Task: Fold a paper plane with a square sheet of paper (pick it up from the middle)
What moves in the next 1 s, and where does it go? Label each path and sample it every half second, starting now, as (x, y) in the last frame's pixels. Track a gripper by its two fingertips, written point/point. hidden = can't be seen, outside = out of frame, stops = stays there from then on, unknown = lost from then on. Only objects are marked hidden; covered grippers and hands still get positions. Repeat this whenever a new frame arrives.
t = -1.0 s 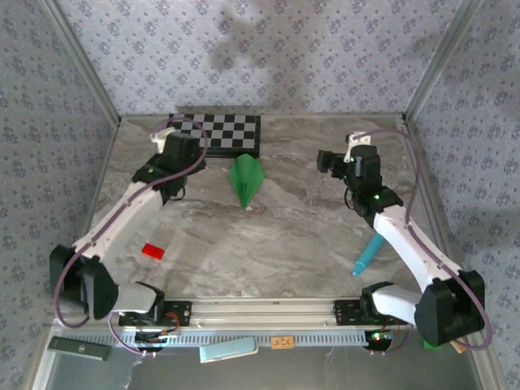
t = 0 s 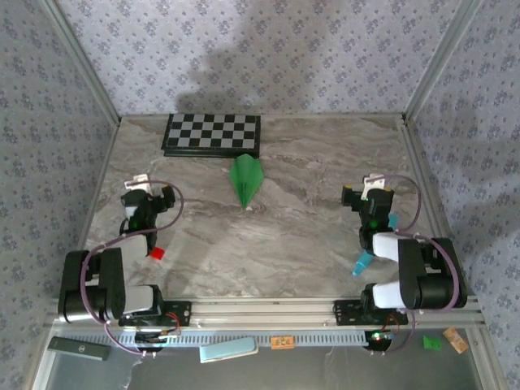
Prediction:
robot's left gripper: (136, 193)/(164, 186) (148, 194)/(175, 191) (149, 186)/(176, 184)

